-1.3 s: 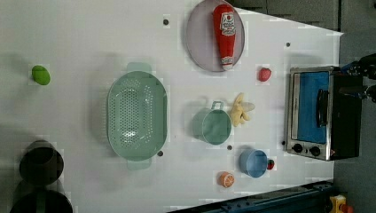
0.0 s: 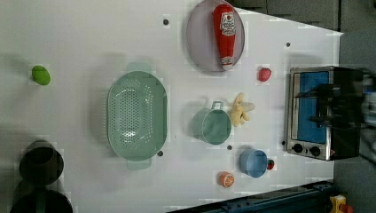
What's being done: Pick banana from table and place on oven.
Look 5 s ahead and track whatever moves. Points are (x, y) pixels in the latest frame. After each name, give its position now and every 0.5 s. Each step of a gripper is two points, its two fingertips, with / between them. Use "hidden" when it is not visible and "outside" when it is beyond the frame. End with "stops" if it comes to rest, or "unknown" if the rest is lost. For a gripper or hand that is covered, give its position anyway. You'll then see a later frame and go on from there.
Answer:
yellow plush peeled banana: (240, 110) (240, 110) (239, 111) (239, 112) (244, 115) (282, 118) (328, 113) (366, 107) (360, 117) (357, 124) (355, 127)
black robot gripper: (295, 96)/(309, 118) (257, 105)/(271, 123) (242, 104)/(255, 121) (238, 105)/(247, 117) (244, 109)/(250, 116) (282, 109)/(291, 118) outside outside (361, 109)/(371, 119) (364, 118)/(374, 136) (367, 112)/(374, 133)

